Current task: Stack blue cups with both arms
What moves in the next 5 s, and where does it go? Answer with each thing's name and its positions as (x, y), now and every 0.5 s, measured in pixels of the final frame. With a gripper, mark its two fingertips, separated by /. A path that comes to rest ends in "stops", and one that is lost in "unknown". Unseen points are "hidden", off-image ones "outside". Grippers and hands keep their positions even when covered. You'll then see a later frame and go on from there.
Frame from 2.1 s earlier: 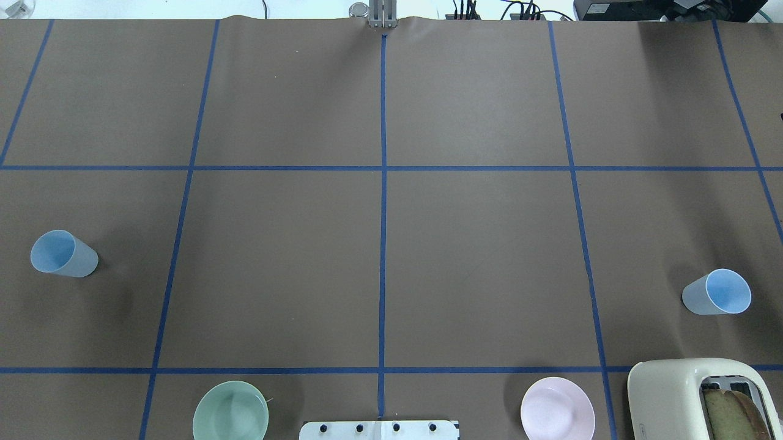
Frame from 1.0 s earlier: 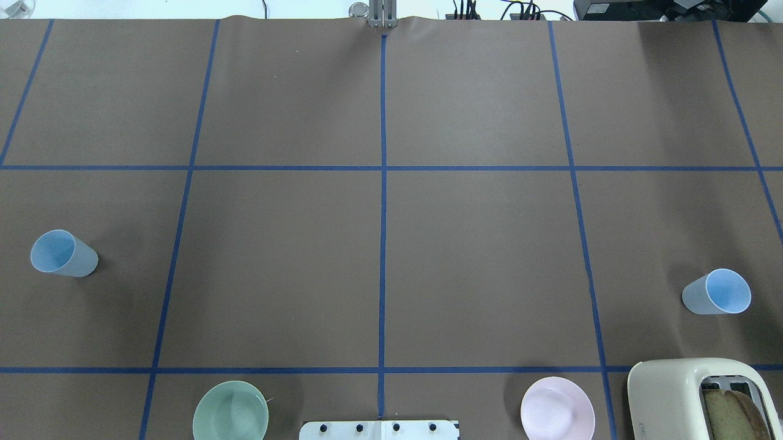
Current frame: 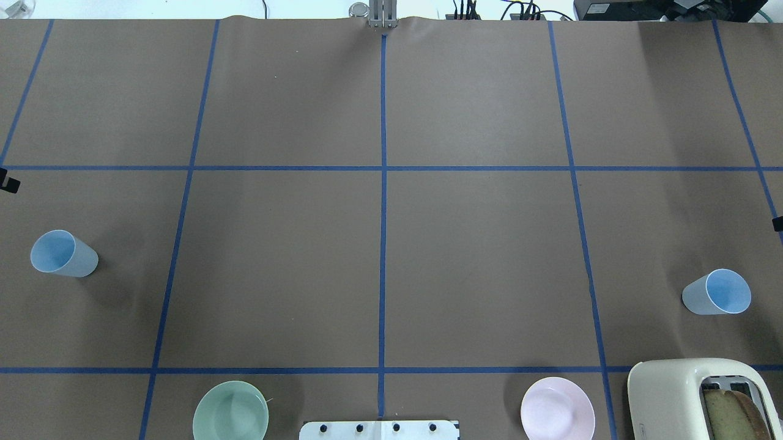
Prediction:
light blue cup: (64, 253) (64, 253) (64, 253) (64, 253) (64, 253) (63, 253) (74, 247) (121, 214) (182, 179) (218, 160) (221, 160)
robot's left gripper: outside/(16, 188) (4, 209)/(46, 217) (8, 230)/(49, 239) (15, 237)/(55, 247) (25, 242)/(59, 250) (46, 250)/(55, 253) (61, 246)/(63, 246) (106, 217)/(107, 217) (174, 178)/(175, 178) (206, 164)/(208, 164) (210, 165)/(212, 165)
robot's right gripper: (776, 225)/outside (773, 226)/outside (774, 228)/outside (774, 228)/outside (773, 228)/outside (772, 228)/outside (772, 228)/outside (751, 235)/outside (742, 253)/outside (724, 270)/(767, 273) (724, 281)/(768, 283)

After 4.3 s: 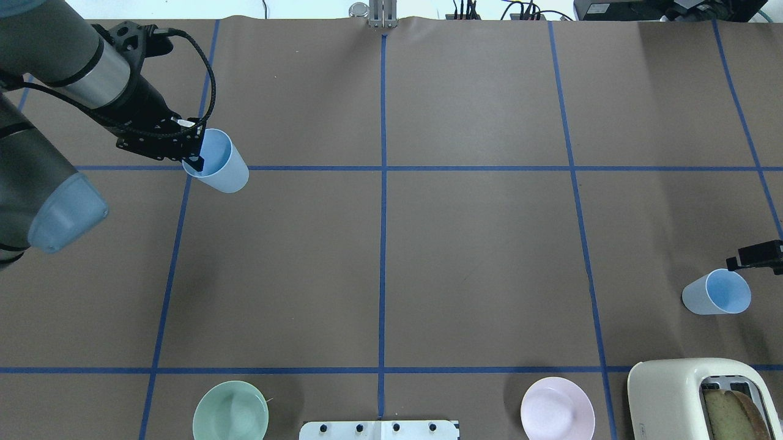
light blue cup: (217, 160) (220, 160) (223, 159) (226, 159) (227, 159) (229, 161) (286, 184) (338, 211) (367, 232) (374, 237) (378, 236)
light blue cup: (717, 292) (717, 292) (717, 292) (717, 292) (718, 289) (719, 285) (700, 242) (684, 177) (686, 133) (686, 127) (685, 127)
robot's left gripper: (198, 167)/(200, 167) (210, 164)/(211, 164) (210, 165)/(211, 165) (210, 165)/(211, 165) (210, 165)/(211, 165) (213, 167)/(214, 166) (269, 190)/(271, 190) (326, 214)/(327, 214) (350, 234)/(351, 234) (358, 239)/(359, 239) (361, 238)/(363, 237)
robot's right gripper: (731, 264)/(773, 267) (723, 275)/(766, 278) (727, 290)/(770, 290) (729, 295)/(769, 295) (732, 291)/(749, 291) (737, 284)/(739, 284) (723, 246)/(725, 246) (691, 168)/(693, 168) (707, 130)/(709, 130) (707, 122)/(709, 122) (706, 122)/(708, 122)

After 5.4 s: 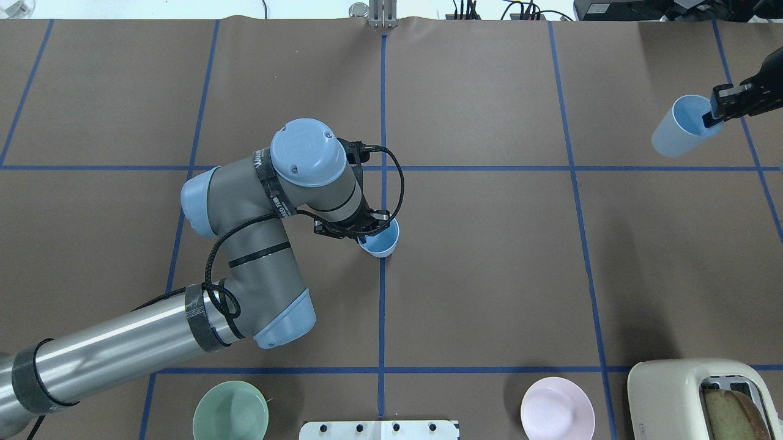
light blue cup: (686, 126) (686, 126) (681, 120) (638, 100) (559, 101) (509, 141) (464, 182) (439, 186) (416, 188) (393, 190) (387, 201)
robot's left gripper: (362, 237)/(363, 237) (360, 237)/(373, 236) (348, 232)/(392, 229) (284, 191)/(333, 186) (129, 104)/(175, 104) (5, 48)/(49, 53) outside outside outside outside outside
robot's right gripper: (707, 122)/(709, 121) (706, 122)/(708, 121) (704, 119)/(707, 119) (669, 85)/(672, 85) (580, 99)/(582, 100) (517, 147)/(519, 148) (486, 183)/(489, 183) (460, 199)/(462, 200) (428, 192)/(431, 192) (415, 187)/(417, 187) (403, 203)/(406, 203)

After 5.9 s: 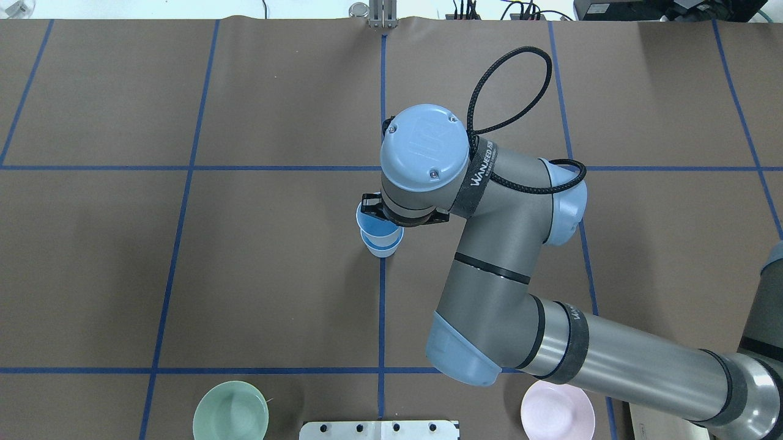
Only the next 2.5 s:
robot's right gripper: (401, 219)/(403, 219) (401, 220)/(403, 220) (395, 218)/(397, 218) (383, 213)/(412, 216) (417, 143)/(469, 149) (594, 70)/(647, 73)

